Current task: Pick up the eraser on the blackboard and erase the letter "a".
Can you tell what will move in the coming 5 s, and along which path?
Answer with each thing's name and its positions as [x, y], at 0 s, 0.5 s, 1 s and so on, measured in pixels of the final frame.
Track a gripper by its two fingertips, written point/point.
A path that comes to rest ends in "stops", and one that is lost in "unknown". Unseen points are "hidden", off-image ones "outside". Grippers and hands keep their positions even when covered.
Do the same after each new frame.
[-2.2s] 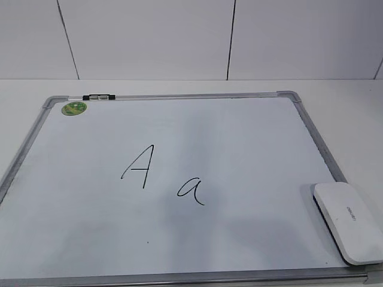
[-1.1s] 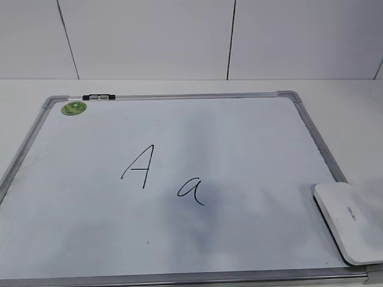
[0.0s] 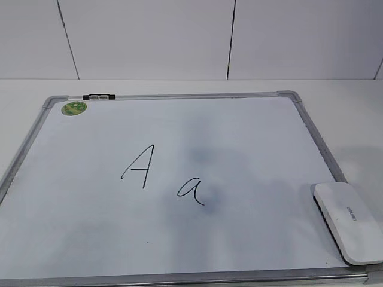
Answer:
right gripper: outside outside [379, 175]/[382, 173] [368, 196]/[382, 192] [361, 208]/[382, 204] [346, 215]/[382, 211] [336, 220]/[382, 214] [334, 220]/[382, 216] [330, 220]/[380, 220] [328, 224]/[379, 222] [328, 225]/[378, 222]

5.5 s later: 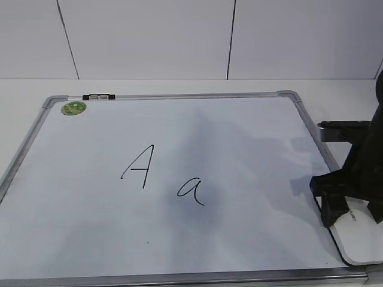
white eraser: [351, 223] [348, 223] [343, 205] [330, 196] [319, 195] [311, 201] [307, 202] [302, 199] [296, 195] [293, 196] [293, 199]
right gripper: [327, 227]/[378, 222] [324, 226]/[375, 223] [319, 207]/[370, 205] [306, 199]/[356, 192] [294, 200]/[343, 188] [287, 206]/[335, 190] [283, 206]/[331, 190] [278, 203]/[327, 188] [273, 199]/[320, 184] [270, 200]/[318, 185] [270, 204]/[317, 188]

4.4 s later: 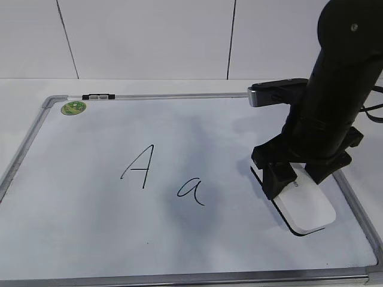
white eraser: [293, 195] [293, 199] [293, 199] [294, 200] [294, 200] [294, 201] [295, 202] [278, 183] [260, 165] [237, 174] [226, 183]
left gripper: outside [2, 138]/[0, 141] [13, 164]/[0, 166] [14, 163]/[0, 166] [15, 160]/[1, 163] [17, 160]/[3, 163] [19, 164]/[4, 167] [18, 164]/[6, 166] stops
right gripper: [270, 199]/[318, 184] [270, 203]/[317, 188] [270, 204]/[317, 188] [271, 204]/[317, 188] [271, 204]/[317, 188] [271, 205]/[317, 188] [272, 206]/[318, 189] [256, 188]/[299, 172] [241, 170]/[281, 155] [219, 180]/[257, 163] [209, 191]/[245, 172]

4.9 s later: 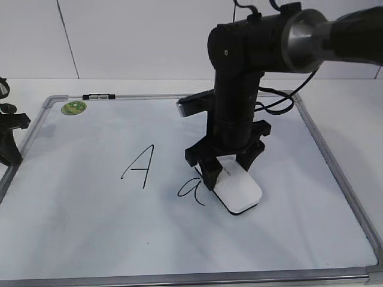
white eraser: [228, 182] [218, 189] [192, 209] [194, 207] [199, 202] [215, 191] [240, 170] [275, 137] [306, 123] [316, 128] [316, 136]
right gripper: [211, 190]/[247, 171] [200, 197]/[235, 176] [174, 219]/[209, 193] [175, 216]/[212, 192] [180, 211]/[217, 189] [196, 198]/[233, 179] [220, 177]/[258, 159] [252, 142]/[293, 126] [284, 125]/[326, 116] [295, 130]/[336, 124] [296, 138]/[336, 132]

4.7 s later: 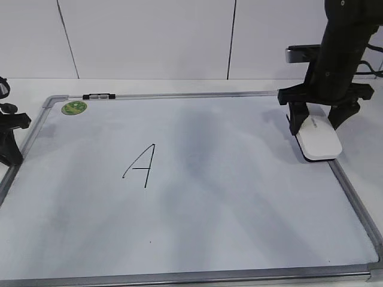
white eraser: [314, 132] [317, 138] [319, 143] [313, 147] [309, 150] stops
left gripper: [19, 164]/[10, 166] [19, 164]/[10, 166] [19, 164]/[10, 166] [19, 164]/[10, 166] [19, 164]/[10, 166] [19, 164]/[10, 166] [14, 155]/[5, 157] [8, 146]/[0, 147] outside outside outside
right gripper: [294, 135]/[335, 129] [297, 141]/[336, 134] [299, 146]/[338, 139] [293, 150]/[333, 144] [289, 152]/[329, 147] [289, 150]/[329, 146] [295, 129]/[336, 125] [302, 106]/[343, 103] [332, 53]/[367, 50] outside outside

